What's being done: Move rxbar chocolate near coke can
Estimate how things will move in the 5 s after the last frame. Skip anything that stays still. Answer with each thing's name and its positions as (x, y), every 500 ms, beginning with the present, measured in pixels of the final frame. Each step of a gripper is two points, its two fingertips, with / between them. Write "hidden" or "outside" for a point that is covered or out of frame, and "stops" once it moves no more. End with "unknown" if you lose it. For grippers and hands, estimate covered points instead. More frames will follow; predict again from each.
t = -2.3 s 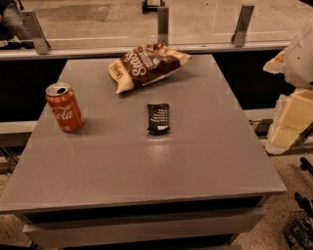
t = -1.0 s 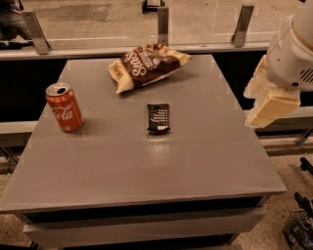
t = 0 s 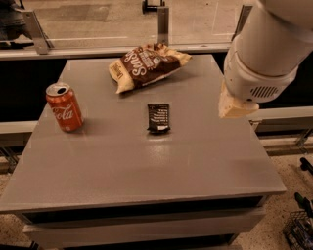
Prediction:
robot gripper: (221, 113)/(222, 116) (207, 116)/(208, 119) (196, 121)/(197, 124) (186, 125)/(187, 129) (182, 127)/(183, 131) (162, 121)/(164, 125) (143, 114)/(144, 118) (150, 111)/(151, 115) (183, 112)/(185, 116) (214, 111)/(220, 130) (222, 96)/(240, 149)

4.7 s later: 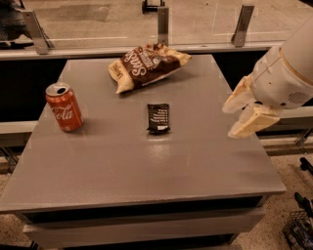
robot gripper: (224, 110)/(231, 135) (220, 89)/(244, 156) (208, 87)/(237, 162) (191, 95)/(219, 162) (188, 111)/(202, 148) (194, 119)/(198, 130) (194, 117)/(196, 121) (193, 114)/(195, 117) (186, 112)/(188, 115) (178, 111)/(180, 115) (172, 115)/(174, 118)

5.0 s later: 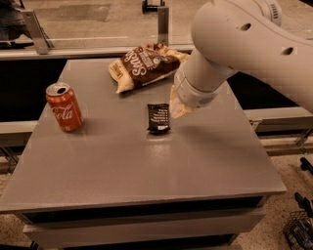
black rxbar chocolate bar: (158, 118) (158, 118) (157, 118) (156, 118) (154, 118) (153, 118) (151, 118) stops
robot gripper: (172, 115)/(174, 118) (165, 118)/(168, 121) (161, 119)/(164, 123) (159, 120)/(161, 123) (157, 120)/(160, 123) (155, 120)/(158, 123) (151, 121)/(154, 124) (142, 122)/(145, 126) (140, 121)/(143, 124) (142, 116)/(144, 119) (151, 104)/(154, 106)

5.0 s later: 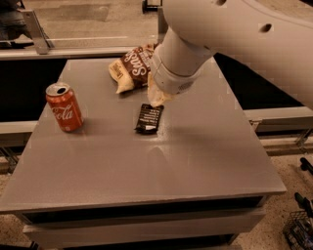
black rxbar chocolate bar: (149, 119) (149, 119) (149, 119) (149, 119) (149, 119) (149, 119) (148, 119) (148, 119) (148, 119) (138, 118) (134, 117)
robot gripper: (151, 104)/(154, 106) (161, 103)/(164, 106) (168, 108)/(171, 111) (171, 113)/(174, 116) (167, 119)/(170, 122) (162, 121)/(165, 124) (160, 121)/(163, 124) (160, 121)/(163, 124) (160, 121)/(163, 124) (146, 123)/(149, 127) (133, 124)/(136, 128)

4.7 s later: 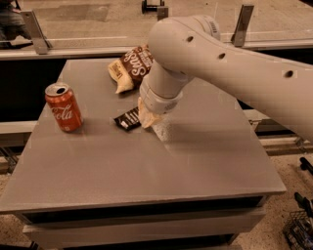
black rxbar chocolate bar: (135, 117) (134, 116) (133, 116) (133, 116) (133, 116) (133, 116) (133, 116) (133, 116) (133, 116) (131, 117) (127, 119)
robot gripper: (141, 124)/(144, 127) (129, 124)/(132, 128) (125, 122)/(128, 125) (129, 115)/(132, 119) (141, 104)/(144, 107) (147, 99)/(150, 102) (148, 101)/(151, 104) (148, 105)/(151, 108) (148, 108)/(151, 111) (146, 109)/(149, 112) (142, 111)/(145, 114)

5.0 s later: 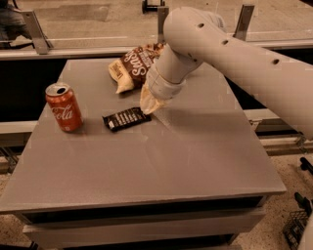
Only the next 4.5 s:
black rxbar chocolate bar: (127, 119) (120, 122) (113, 125) (108, 126) stops
robot gripper: (142, 111)/(145, 114) (133, 114)/(136, 118) (124, 117)/(127, 120) (117, 118)/(120, 121) (121, 109)/(124, 112) (130, 97)/(134, 100) (148, 85)/(152, 88) (167, 75)/(170, 78) (172, 73)/(175, 75) (172, 72)/(176, 75)

